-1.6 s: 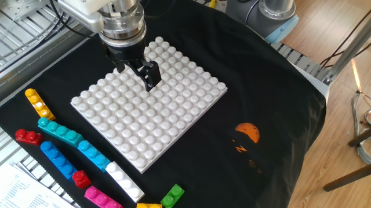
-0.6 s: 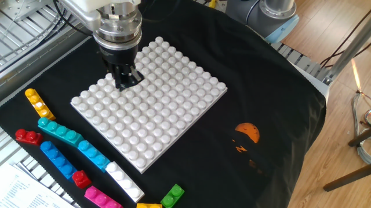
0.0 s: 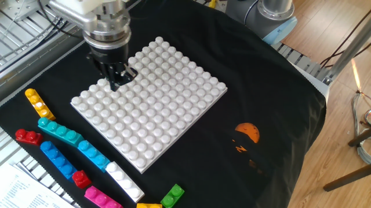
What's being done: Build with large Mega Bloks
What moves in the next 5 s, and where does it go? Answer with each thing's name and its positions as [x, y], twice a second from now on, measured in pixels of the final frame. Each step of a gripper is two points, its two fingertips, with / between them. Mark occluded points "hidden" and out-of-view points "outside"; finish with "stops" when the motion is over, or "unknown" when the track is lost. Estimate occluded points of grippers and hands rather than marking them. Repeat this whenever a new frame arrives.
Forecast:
black robot gripper: [114, 90]/[114, 76] [110, 90]/[110, 75] [106, 89]/[106, 75] [105, 91]/[95, 77] [96, 93]/[69, 81] [80, 90]/[45, 85] [70, 83]/[35, 88] [68, 85]/[34, 90] [63, 87]/[30, 97] [53, 90]/[21, 105] [49, 94]/[20, 111]

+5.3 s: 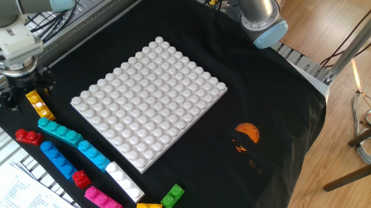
yellow four-stud block: [40, 105] [40, 105] [40, 105] [40, 105] [40, 105] [40, 105] [41, 104] [42, 103] [43, 102] [44, 98] [45, 94]
black robot gripper: [50, 96]/[21, 113] [52, 98]/[24, 114] [53, 100]/[27, 115] [53, 101]/[28, 116] [54, 103]/[30, 116] [56, 102]/[32, 116] [58, 102]/[34, 116] [56, 101]/[36, 113] [52, 100]/[38, 109] [49, 98]/[39, 103] [50, 95]/[39, 98]

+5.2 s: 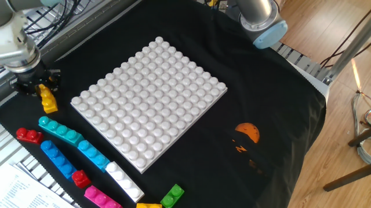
yellow four-stud block: [46, 93] [52, 90] [57, 89] [65, 91] [75, 93] [82, 91] [84, 89] [87, 87] [87, 87] [88, 88] [88, 90]
black robot gripper: [51, 94]/[40, 96] [59, 92]/[47, 90] [62, 92]/[52, 87] [68, 96]/[60, 88] [78, 98]/[71, 90] [85, 96]/[78, 88] [87, 95]/[80, 86] [89, 93]/[83, 84] [89, 93]/[83, 84] [90, 95]/[84, 86] [91, 96]/[85, 87]

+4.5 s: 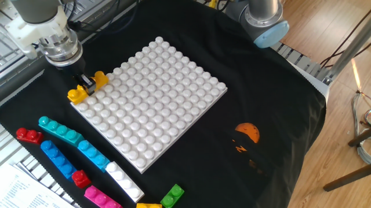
black robot gripper: [90, 95]/[84, 86] [91, 96]/[85, 87] [92, 97]/[85, 88] [91, 97]/[85, 89] [92, 99]/[82, 89] [93, 99]/[81, 87] [92, 97]/[81, 86] [89, 92]/[83, 85] [86, 86]/[83, 83] [86, 84]/[83, 81] [86, 88]/[84, 85]

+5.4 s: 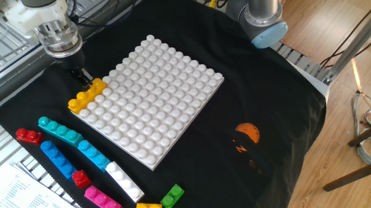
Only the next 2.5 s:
black robot gripper: [86, 90]/[84, 87] [87, 91]/[85, 88] [85, 86]/[83, 83] [85, 86]/[77, 79] [82, 81]/[72, 73] [84, 79]/[73, 70]

